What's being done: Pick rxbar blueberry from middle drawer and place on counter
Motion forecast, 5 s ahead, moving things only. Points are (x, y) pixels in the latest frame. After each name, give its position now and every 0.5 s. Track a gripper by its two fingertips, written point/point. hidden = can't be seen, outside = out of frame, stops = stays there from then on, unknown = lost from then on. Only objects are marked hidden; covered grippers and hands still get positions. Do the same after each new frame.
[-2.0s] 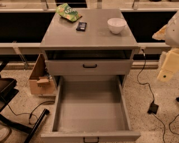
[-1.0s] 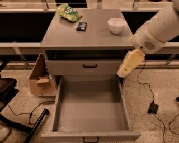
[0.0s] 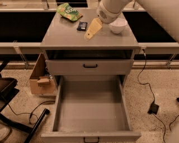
robot gripper with yellow fingers: (86, 39)/(98, 15) (84, 38)/(95, 14) (81, 37)/(93, 13) (73, 28)/(84, 10) (72, 25)/(83, 10) (75, 24)/(86, 11) (77, 25)/(90, 13) (75, 26)/(90, 16) (74, 27)/(91, 18) (75, 27)/(92, 19) (72, 26)/(93, 21)

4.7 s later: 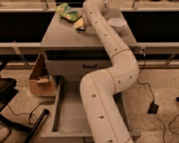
dark blue rxbar snack bar: (81, 27) (81, 27) hidden hidden hidden hidden hidden hidden hidden (88, 22) (92, 17)
robot gripper with yellow fingers: (75, 27)/(92, 19) (70, 25)/(93, 22) (70, 26)/(94, 24) (72, 27)/(94, 27) (74, 28)/(95, 28) (76, 28)/(92, 28) (78, 27)/(90, 28) (79, 27)/(89, 28) (80, 26)/(89, 28) (82, 21)/(92, 23) (87, 15)/(98, 18)

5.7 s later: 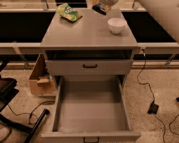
dark blue rxbar snack bar: (100, 9) (100, 39) (107, 75) (109, 89) (108, 96) (107, 100) (105, 101) (103, 104) (100, 107) stops
robot gripper with yellow fingers: (95, 6)/(107, 11) (94, 35)/(106, 41) (101, 73)/(112, 77) (103, 87)/(113, 91) (103, 94)/(112, 98) (102, 97)/(111, 101) (101, 98)/(110, 102) (97, 96)/(113, 103) (93, 93)/(116, 104) (92, 94)/(117, 104) (90, 96)/(117, 102)

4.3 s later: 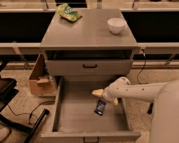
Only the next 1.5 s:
robot gripper with yellow fingers: (93, 93)/(116, 105) (90, 95)/(117, 103) (86, 94)/(117, 95) (94, 85)/(131, 85)

